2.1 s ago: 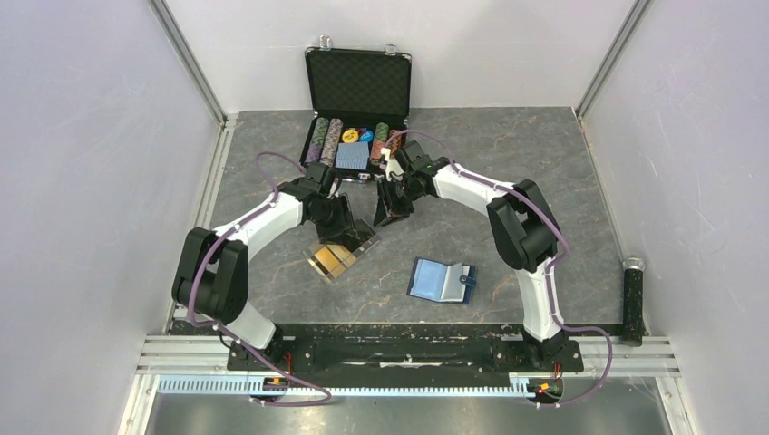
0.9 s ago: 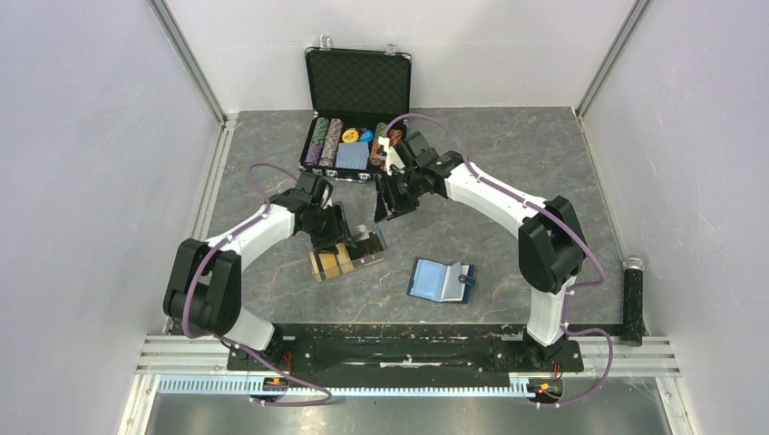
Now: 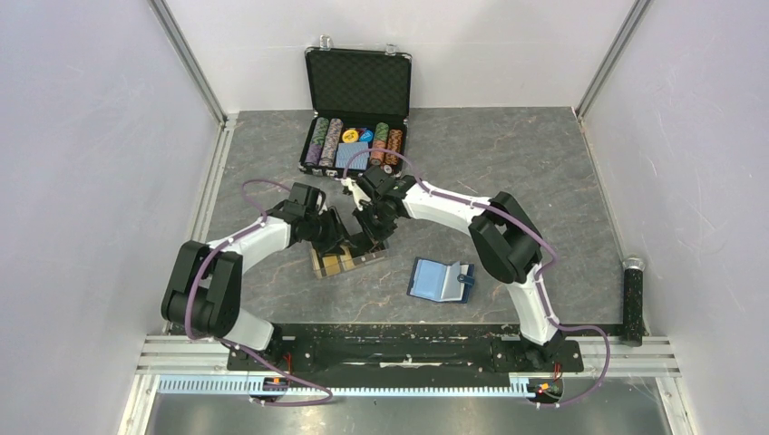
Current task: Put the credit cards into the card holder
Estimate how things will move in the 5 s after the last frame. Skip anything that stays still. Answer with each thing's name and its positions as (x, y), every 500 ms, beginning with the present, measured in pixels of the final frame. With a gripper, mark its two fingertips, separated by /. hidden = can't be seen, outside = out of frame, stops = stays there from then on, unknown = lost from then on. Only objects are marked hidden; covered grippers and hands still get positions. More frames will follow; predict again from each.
clear tray with cards: (348, 251) (349, 250) (350, 250) (352, 249) (356, 247) (359, 245) stops
black credit card: (373, 244) (373, 243) (374, 243) (376, 242) (379, 240) (381, 239) (378, 231) (374, 223) (376, 217) (384, 212) (392, 213)
robot's left gripper: (344, 251)/(355, 244) (352, 248)/(363, 242) (353, 247)/(359, 244) (357, 242)/(360, 240) (363, 239)/(365, 238) (375, 235)/(377, 233) (371, 235)/(371, 235) (370, 227)/(370, 227) (374, 216)/(374, 216) (385, 206)/(385, 206) (384, 212)/(386, 210)
robot's right gripper: (371, 246)/(371, 246) (373, 245)/(373, 245) (373, 245)/(373, 245) (376, 245)/(376, 245) (380, 244)/(380, 244) (380, 244)/(380, 244) (383, 243)/(383, 243) (383, 222)/(393, 218) (398, 207)/(419, 206) (394, 209)/(398, 211) (392, 211)/(392, 211)

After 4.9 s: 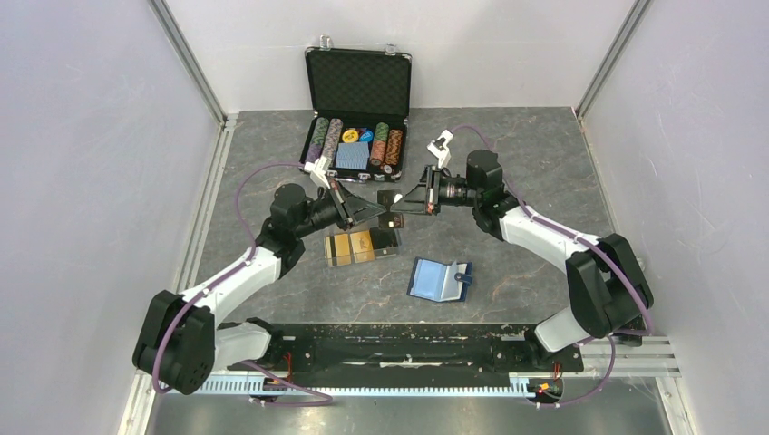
black credit card: (390, 209) (412, 233) (443, 266) (455, 284) (451, 285) (448, 285) (448, 283) stops
robot's left gripper: (385, 208)/(385, 208) (387, 242)/(395, 237) (400, 284)/(410, 283) (408, 292)/(413, 291) (412, 296)/(412, 296) (413, 297)/(413, 297) (413, 297)/(413, 297) (414, 298)/(414, 298) (414, 298)/(414, 298) stops
robot's right gripper: (392, 209)/(392, 209) (417, 227)/(417, 227) (446, 267)/(446, 267) (456, 284)/(456, 284) (451, 283)/(451, 283) (448, 283)/(448, 283) (448, 281)/(448, 281) (448, 279)/(448, 279) (444, 281)/(444, 281) (442, 277)/(451, 279) (436, 278)/(459, 278)

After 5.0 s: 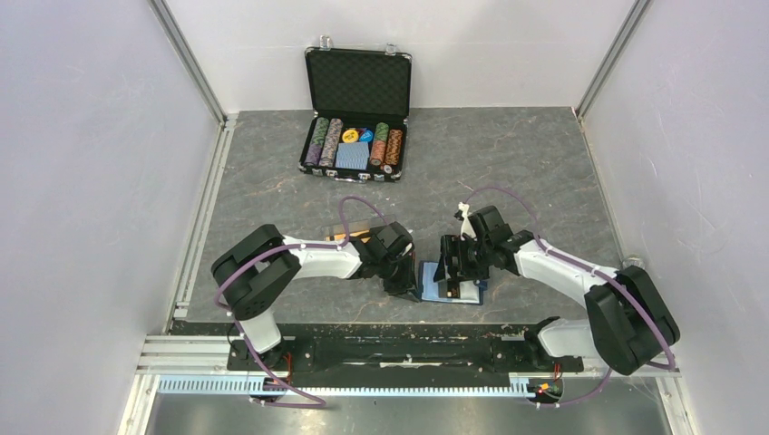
black credit card: (453, 281) (445, 281) (436, 283) stops
robot's left gripper: (420, 299)/(420, 299) (420, 299)/(420, 299) (419, 301)/(419, 301) (415, 300)/(418, 300) (414, 285)/(426, 284) (423, 280)/(435, 279) stops

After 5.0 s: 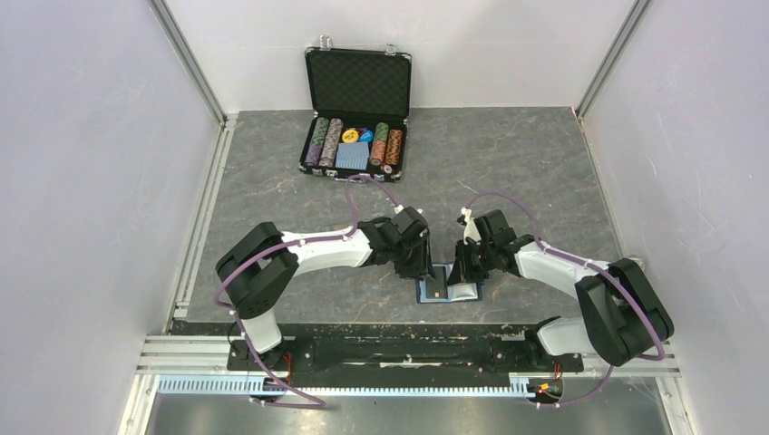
robot's left gripper: (424, 277)/(434, 277) (420, 279)/(430, 278) (420, 279)/(430, 278) (421, 279)/(431, 278) (423, 281)/(432, 281) (424, 282)/(431, 281) (429, 280)/(433, 280) (436, 277)/(436, 277) (424, 276)/(430, 276) (445, 280)/(452, 280) (456, 282)/(467, 281)
robot's right gripper: (449, 283)/(449, 283) (449, 283)/(450, 283) (446, 274)/(446, 274) (447, 283)/(447, 283) (446, 283)/(446, 283) (446, 283)/(446, 283) (446, 283)/(446, 283) (446, 280)/(446, 280) (443, 263)/(443, 263) (452, 254)/(453, 254) (456, 253)/(457, 253)

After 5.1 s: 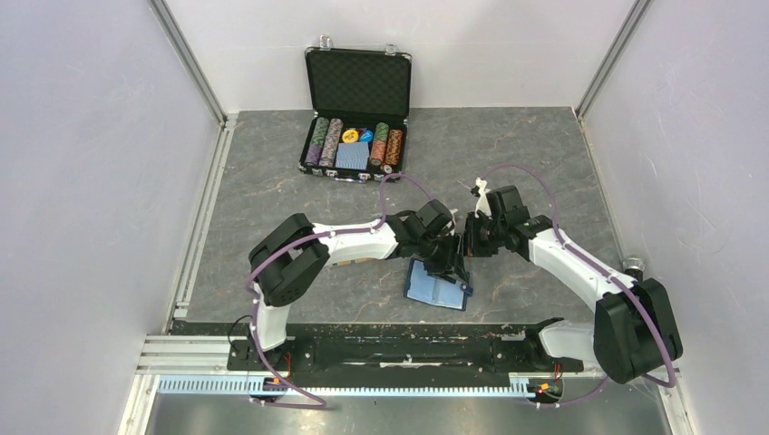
robot's left gripper: (457, 281)/(467, 281) (430, 247)/(440, 245) (368, 234)/(381, 229) (364, 246)/(376, 241) (376, 244)/(376, 244) (377, 241)/(377, 241) (378, 240)/(380, 240) (373, 244)/(380, 244) (380, 245)/(380, 245) (383, 246)/(383, 246) (383, 240)/(388, 240)
robot's right gripper: (456, 253)/(457, 253) (449, 251)/(452, 251) (415, 226)/(423, 226) (411, 223)/(422, 223) (413, 229)/(425, 228) (415, 232)/(426, 232) (416, 235)/(428, 235) (418, 239)/(429, 238) stops

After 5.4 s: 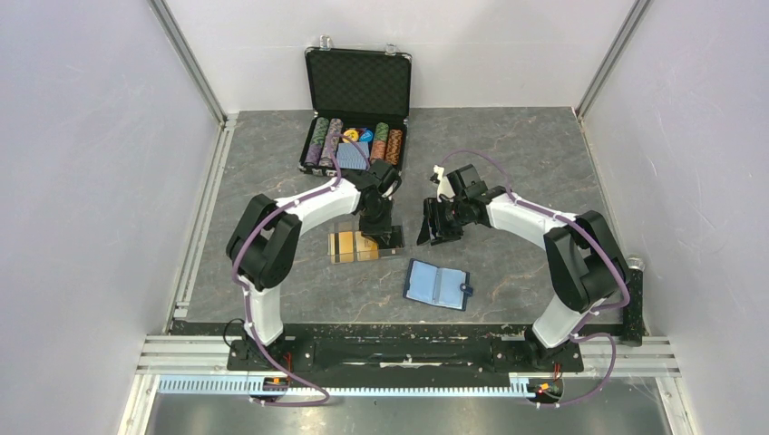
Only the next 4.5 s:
robot's left gripper: (380, 242)/(388, 242) (385, 243)/(385, 243) (389, 243)/(389, 243) (383, 242)/(389, 242) (387, 245)/(387, 245) (388, 243)/(389, 243) (389, 240)/(392, 240) (394, 234)/(397, 234) stops
robot's right gripper: (419, 242)/(431, 242) (419, 243)/(431, 243) (413, 241)/(429, 241) (407, 242)/(421, 243) (407, 243)/(409, 243) (407, 242)/(410, 243) (408, 242)/(410, 242) (408, 242)/(410, 242) (407, 241)/(410, 242) (403, 237)/(416, 238)

